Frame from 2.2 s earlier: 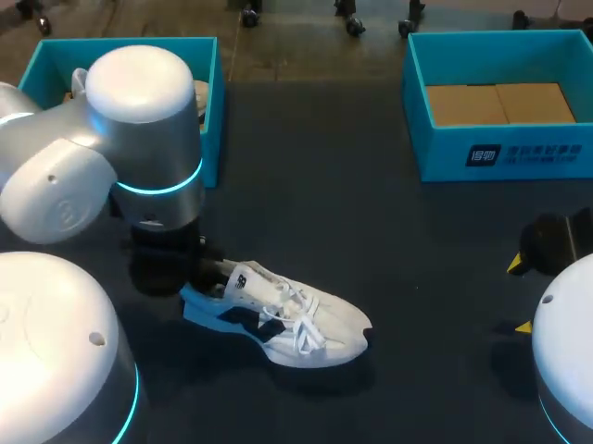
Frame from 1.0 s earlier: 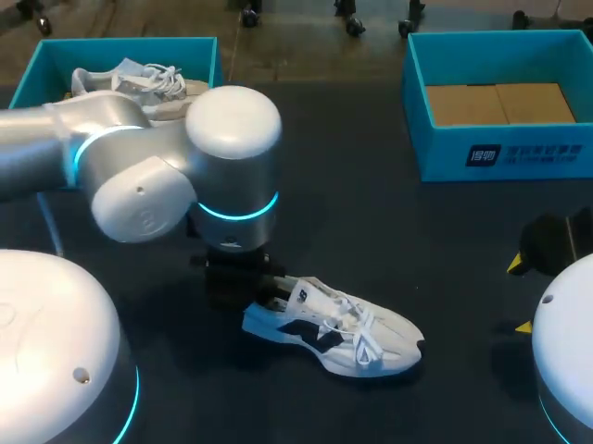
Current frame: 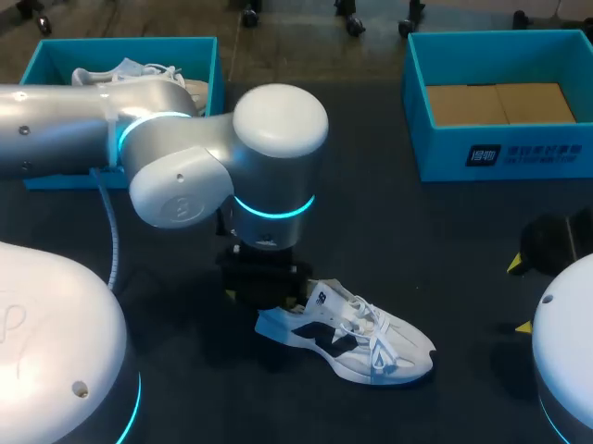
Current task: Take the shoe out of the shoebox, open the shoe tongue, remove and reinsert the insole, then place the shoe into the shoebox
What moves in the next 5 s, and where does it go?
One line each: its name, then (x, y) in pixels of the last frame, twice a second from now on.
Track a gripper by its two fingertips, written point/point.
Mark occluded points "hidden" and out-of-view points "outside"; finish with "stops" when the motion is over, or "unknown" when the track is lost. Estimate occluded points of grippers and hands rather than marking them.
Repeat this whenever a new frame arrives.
robot's left gripper: (281, 300)/(239, 296) (259, 271)/(205, 282) (226, 258)/(173, 282) (201, 254)/(159, 292) (192, 262)/(163, 303) (195, 255)/(170, 294) (196, 266)/(175, 304) (194, 264)/(175, 302) (212, 257)/(195, 293) (218, 264)/(198, 301) (246, 267)/(225, 303)

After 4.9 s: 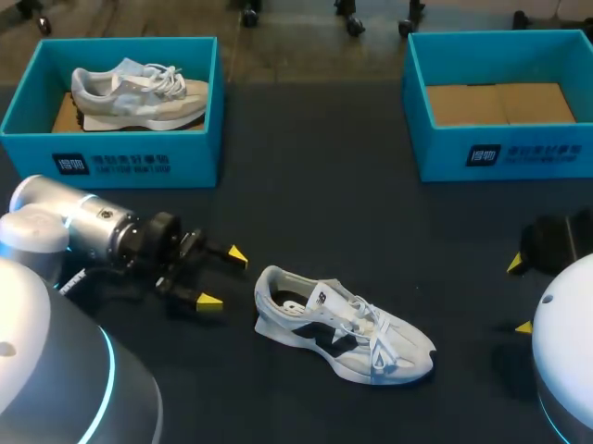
white sneaker with black logo: (340, 329) (340, 329) (340, 329) (340, 329) (340, 329) (341, 328) (341, 327) (341, 327) (342, 327) (341, 319) (336, 312)
black insole with white logo: (334, 331) (334, 331) (334, 331) (334, 331) (334, 331) (334, 330) (335, 329) (335, 329) (335, 329) (334, 322) (330, 316)
robot's left gripper: (244, 268)/(222, 303) (251, 268)/(231, 304) (270, 274)/(249, 311) (280, 278)/(259, 314) (284, 282)/(265, 318) (293, 284)/(273, 321) (300, 289)/(278, 326) (302, 290)/(278, 326) (308, 293)/(285, 329) (302, 285)/(285, 318) (290, 286)/(280, 321)

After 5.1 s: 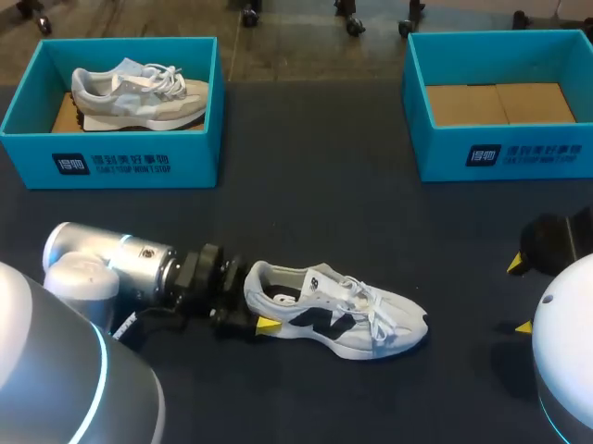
robot's right gripper: (522, 329)/(514, 277) (522, 329)/(514, 277) (522, 329)/(514, 277) (522, 329)/(514, 277) (530, 316)/(529, 267) (500, 274)/(519, 237) (477, 272)/(504, 235) (430, 279)/(481, 256) (427, 283)/(481, 264) (397, 283)/(453, 263) (354, 255)/(409, 242)

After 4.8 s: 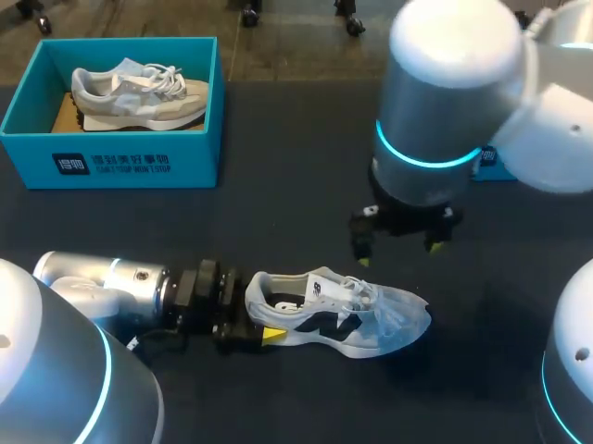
robot's right gripper: (369, 262)/(426, 249) (332, 256)/(387, 244) (306, 267)/(360, 254) (298, 285)/(350, 269) (299, 288)/(348, 269) (304, 296)/(352, 276) (309, 304)/(356, 285) (319, 301)/(367, 284) (324, 294)/(376, 284) (326, 291)/(372, 286) (339, 294)/(357, 292)

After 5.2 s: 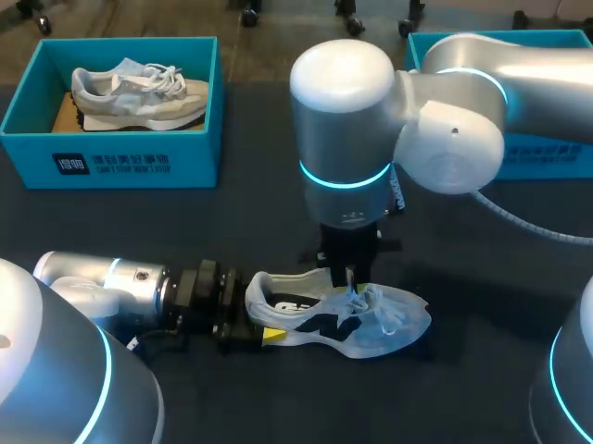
robot's right gripper: (346, 293)/(355, 291) (371, 291)/(373, 291) (402, 297)/(403, 297) (397, 305)/(407, 304) (396, 311)/(426, 309) (403, 282)/(437, 274) (368, 232)/(388, 219) (329, 224)/(329, 224) (312, 235)/(312, 235) (286, 274)/(286, 274) (287, 289)/(287, 289)

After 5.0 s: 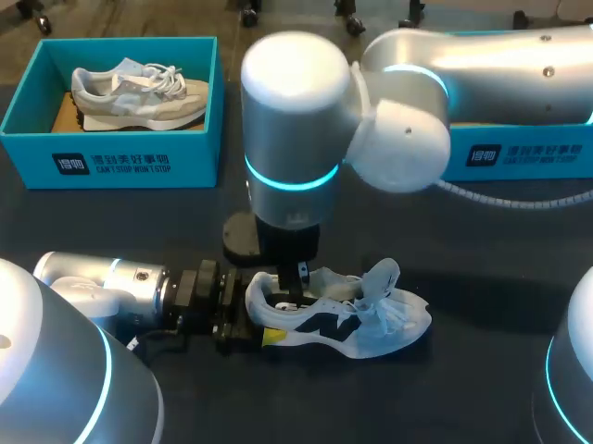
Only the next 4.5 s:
black insole with white logo: (331, 317) (331, 317) (331, 317) (331, 317) (331, 317) (331, 317) (330, 318) (329, 317) (327, 313) (324, 305)
robot's right gripper: (287, 289)/(287, 289) (291, 291)/(291, 291) (300, 301)/(300, 301) (318, 304)/(318, 304) (331, 312)/(331, 298) (334, 320)/(335, 301) (328, 331)/(329, 315) (324, 331)/(324, 328) (322, 318)/(322, 315) (330, 307)/(330, 304)

